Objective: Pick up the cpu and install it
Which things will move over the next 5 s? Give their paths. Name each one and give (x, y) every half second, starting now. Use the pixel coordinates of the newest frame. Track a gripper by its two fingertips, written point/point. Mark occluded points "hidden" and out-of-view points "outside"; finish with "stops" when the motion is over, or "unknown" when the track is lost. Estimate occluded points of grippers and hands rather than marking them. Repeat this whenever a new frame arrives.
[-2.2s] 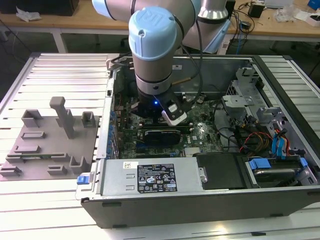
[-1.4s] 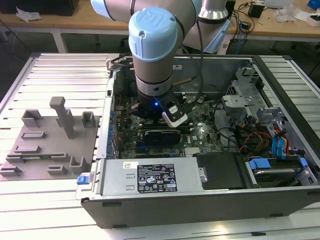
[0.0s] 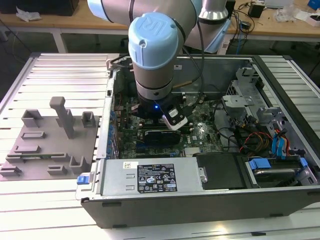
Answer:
gripper: (156, 121)/(155, 121) (155, 122)/(155, 122) (155, 123)/(155, 123) (155, 123)/(155, 123) (155, 121)/(154, 121) (155, 118)/(155, 118) (156, 110)/(156, 110) (160, 112)/(160, 112) (168, 113)/(168, 113) (171, 109)/(171, 109) (171, 108)/(171, 108)

